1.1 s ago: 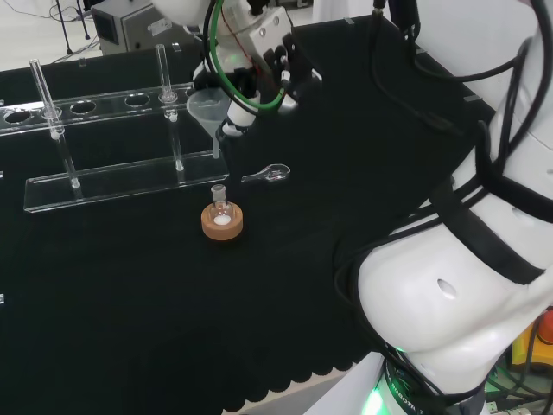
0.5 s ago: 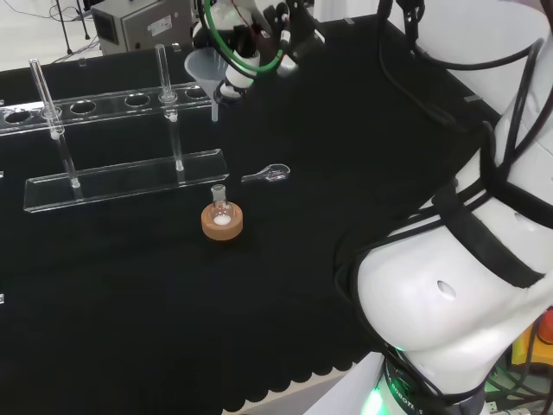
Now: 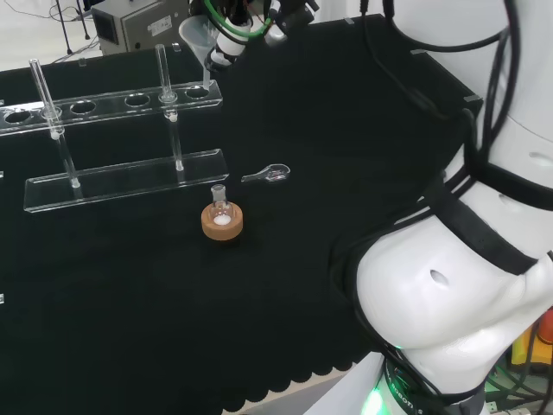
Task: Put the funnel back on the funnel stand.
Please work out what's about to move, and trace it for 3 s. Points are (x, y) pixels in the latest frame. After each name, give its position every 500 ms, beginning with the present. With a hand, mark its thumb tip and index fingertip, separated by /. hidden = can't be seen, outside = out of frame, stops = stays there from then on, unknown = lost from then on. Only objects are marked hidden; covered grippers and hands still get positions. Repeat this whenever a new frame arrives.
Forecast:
translucent plastic funnel: (200, 43) (200, 36) (188, 51) (189, 61) (190, 65) (191, 70) (194, 83)
five-fingered robot hand: (212, 67)/(197, 22) (209, 58)/(197, 16) (197, 70)/(188, 30) (197, 80)/(189, 41) (198, 85)/(190, 45) (200, 87)/(190, 46) (203, 88)/(192, 43)

